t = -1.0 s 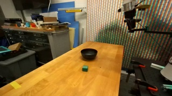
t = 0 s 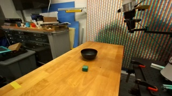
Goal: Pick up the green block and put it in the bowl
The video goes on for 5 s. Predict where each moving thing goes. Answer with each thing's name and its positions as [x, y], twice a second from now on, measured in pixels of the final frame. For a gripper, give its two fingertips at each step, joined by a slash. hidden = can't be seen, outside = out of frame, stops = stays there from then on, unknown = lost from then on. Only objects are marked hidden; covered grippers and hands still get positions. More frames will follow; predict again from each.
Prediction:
green block: [85, 69] [85, 69] [85, 69] [85, 69] [85, 69] [85, 69] [85, 69] [83, 64] [81, 56] [84, 54] [88, 52]
gripper: [129, 30]/[132, 33] [119, 36]/[121, 40] [108, 46]/[111, 52] [97, 55]/[99, 61] [91, 63]/[90, 70] [86, 67]/[85, 73] [85, 68]/[84, 71] [83, 65]/[82, 68] [80, 55]/[79, 57] [83, 48]/[82, 50] [88, 49]/[86, 51]

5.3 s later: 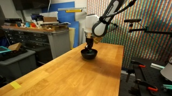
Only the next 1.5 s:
green block: [89, 51] [89, 54] stops
gripper: [90, 51]/[88, 53] [90, 51]/[87, 55] [90, 46]/[85, 49] [92, 40]/[87, 43]

